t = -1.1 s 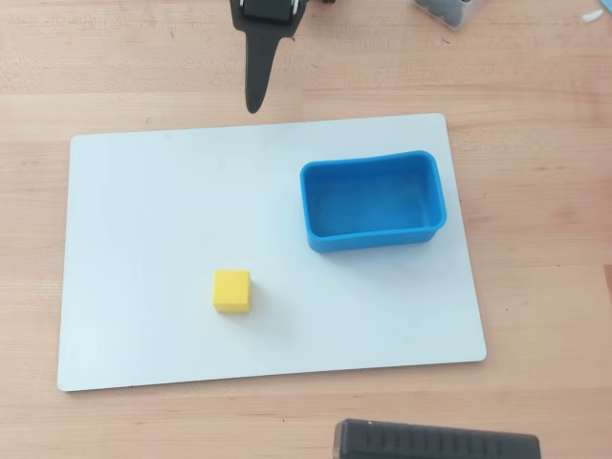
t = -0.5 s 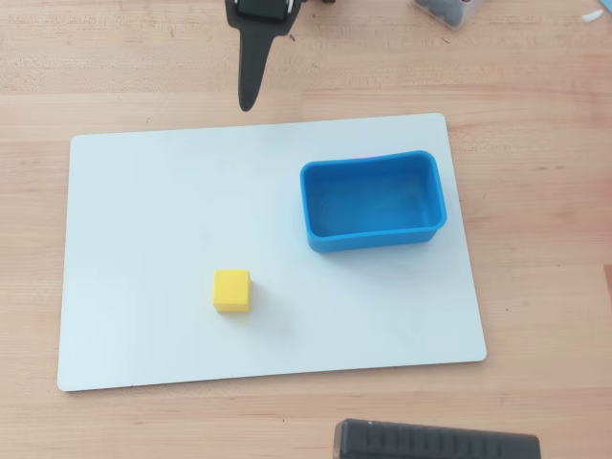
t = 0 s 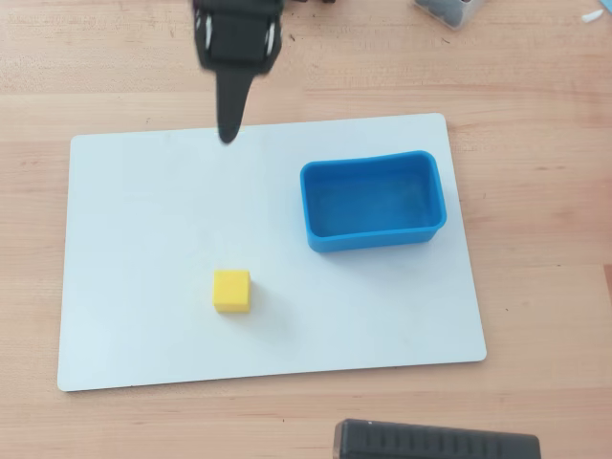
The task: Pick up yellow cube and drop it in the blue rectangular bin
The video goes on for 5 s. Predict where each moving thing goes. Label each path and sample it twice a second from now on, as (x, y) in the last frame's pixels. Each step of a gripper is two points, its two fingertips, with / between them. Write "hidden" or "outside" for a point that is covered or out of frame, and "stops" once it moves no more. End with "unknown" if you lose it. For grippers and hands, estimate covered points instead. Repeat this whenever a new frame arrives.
yellow cube: (231, 291) (231, 291) (231, 291) (231, 291) (231, 291) (231, 292) (232, 289) (254, 277) (291, 246) (329, 204) (349, 185)
gripper: (227, 143)/(227, 143) (232, 217)/(232, 217) (242, 267)/(242, 267) (245, 268)/(246, 297) (240, 284)/(240, 324) (237, 280)/(235, 317) (230, 276)/(227, 309) (235, 274)/(234, 295) (311, 228)/(315, 249) (338, 174)/(343, 192) (346, 169)/(353, 189)

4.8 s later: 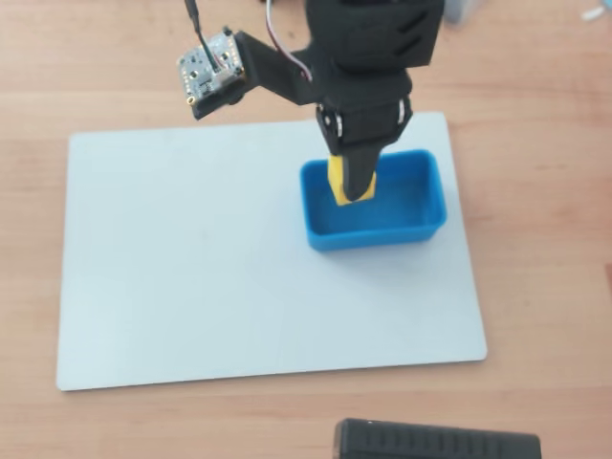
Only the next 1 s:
yellow cube: (351, 179) (347, 194) (343, 210)
gripper: (345, 170)/(352, 189) (346, 151)/(352, 167) (292, 119)/(292, 119)

